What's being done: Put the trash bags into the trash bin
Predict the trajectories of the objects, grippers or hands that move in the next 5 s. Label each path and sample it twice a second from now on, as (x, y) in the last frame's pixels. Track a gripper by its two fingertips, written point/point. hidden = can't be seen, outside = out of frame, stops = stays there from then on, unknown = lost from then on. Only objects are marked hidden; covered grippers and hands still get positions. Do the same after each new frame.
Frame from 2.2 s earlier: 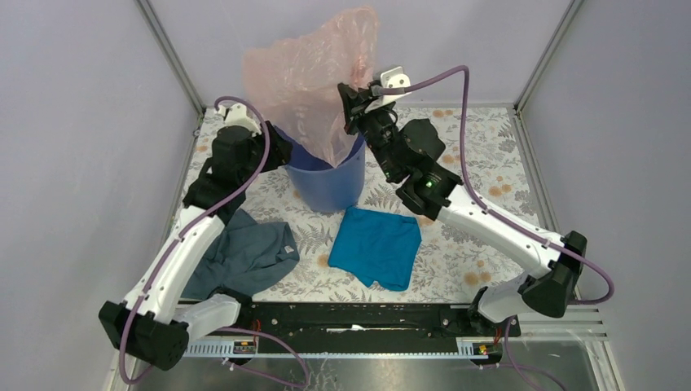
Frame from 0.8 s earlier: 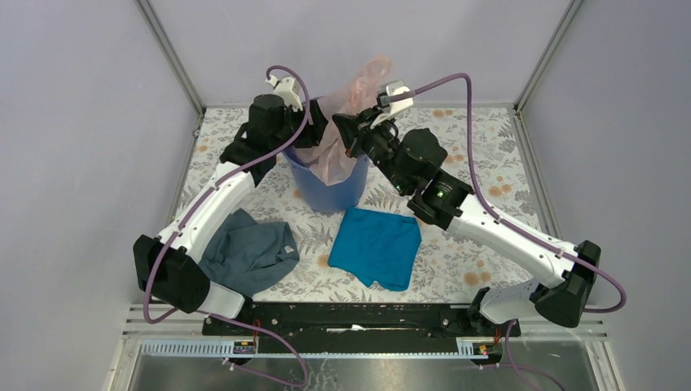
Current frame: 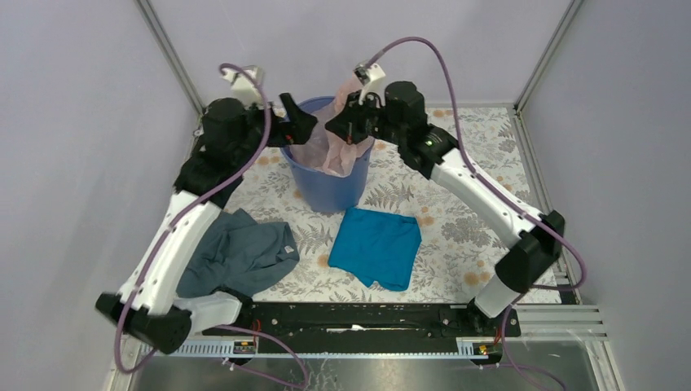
robot's left gripper: (285, 119)/(315, 117) (246, 137)/(279, 133) (268, 138)/(298, 134) (274, 128)/(298, 121) (273, 126)/(298, 118) (266, 127)/(292, 119) (266, 128)/(293, 120) (283, 129)/(307, 123) (277, 121)/(294, 116) (274, 128)/(295, 122) (278, 127)/(292, 123)
robot's right gripper: (326, 125)/(326, 125) (301, 140)/(301, 140) (305, 125)/(306, 125) (304, 141)/(324, 138) (308, 123)/(322, 121) (298, 148)/(313, 147) (311, 137)/(311, 137) (316, 130)/(316, 130) (329, 131)/(329, 131) stops

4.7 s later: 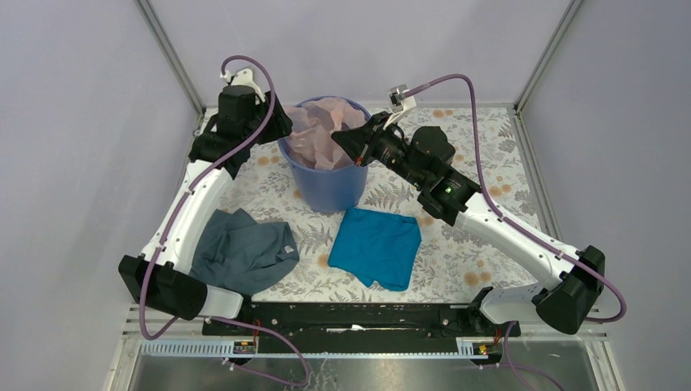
robot's left gripper: (273, 127)/(291, 122) (282, 122)/(288, 120) (261, 108)/(261, 108) (238, 144)/(238, 144) (253, 167)/(253, 167) (246, 165)/(258, 159) (242, 127)/(270, 118) (245, 121)/(272, 110) (227, 153)/(241, 133) (253, 155)/(255, 138) (260, 162)/(264, 146)
robot's right gripper: (333, 133)/(333, 133) (336, 135)/(336, 135) (370, 134)/(370, 134) (397, 164)/(397, 164) (401, 179)/(401, 179) (382, 178)/(400, 169) (367, 146)/(397, 131) (363, 133)/(369, 130) (376, 107)/(376, 107) stops

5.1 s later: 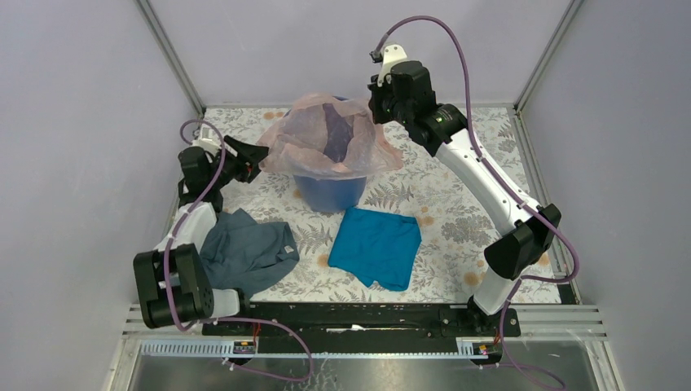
robot's left gripper: (267, 160)/(271, 148) (264, 143)/(265, 140) (267, 138)/(269, 136) (285, 151)/(286, 150) (287, 142)/(287, 141) (292, 165)/(293, 164) (293, 161)/(294, 161) (293, 160)/(294, 159) (294, 165)/(295, 165) (294, 163)/(295, 162) (294, 176)/(295, 175)
robot's right gripper: (371, 104)/(371, 104) (376, 98)/(376, 98) (372, 93)/(372, 93) (360, 94)/(360, 94) (372, 124)/(372, 124) (370, 120)/(373, 121) (405, 115)/(409, 127) (374, 126)/(376, 134) (372, 125)/(372, 125) (375, 134)/(375, 134) (374, 144)/(374, 144)

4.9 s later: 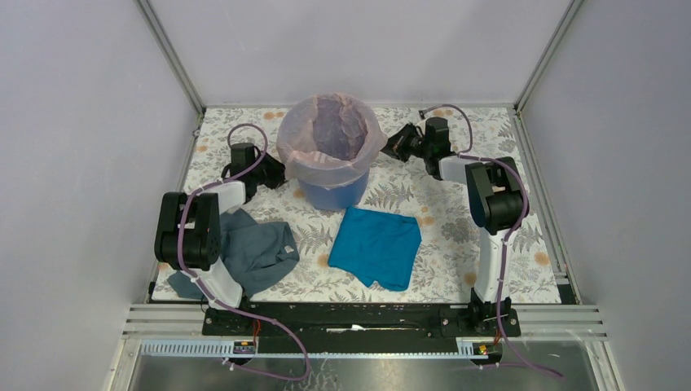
robot's left gripper: (295, 172)/(295, 171) (294, 177)/(295, 176) (290, 186)/(294, 181) (255, 188)/(273, 170) (232, 171)/(258, 156) (235, 182)/(262, 169) (246, 182)/(271, 170) (273, 192)/(289, 180) (278, 191)/(292, 180) stops
robot's right gripper: (375, 146)/(375, 146) (378, 162)/(378, 162) (382, 165)/(382, 165) (400, 143)/(418, 147) (349, 101)/(379, 92) (308, 155)/(331, 141) (309, 152)/(334, 139) (323, 137)/(339, 128) (322, 162)/(330, 157) (324, 173)/(340, 165) (318, 167)/(342, 155)

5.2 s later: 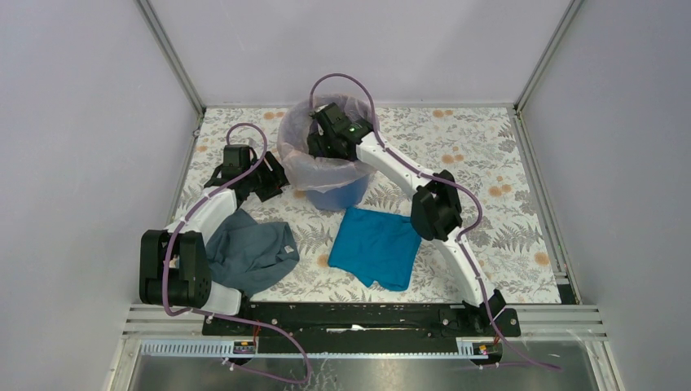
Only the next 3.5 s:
pink translucent trash bag: (328, 143) (329, 144) (330, 144) (330, 144) (348, 132) (386, 107) (407, 94) (408, 94)
blue plastic bin: (333, 153) (333, 153) (333, 153) (333, 153) (349, 143) (386, 120) (406, 108) (407, 108)
robot's left gripper: (282, 190)/(295, 180) (282, 190)/(295, 180) (259, 188)/(280, 174) (251, 193)/(273, 178) (282, 191)/(302, 177) (332, 151)/(352, 140) (346, 147)/(366, 136) (286, 128)/(308, 130)
robot's right gripper: (319, 167)/(341, 157) (321, 155)/(331, 151) (326, 131)/(352, 121) (371, 177)/(400, 162) (387, 186)/(416, 170) (403, 187)/(434, 172) (418, 188)/(451, 175) (440, 169)/(478, 159)

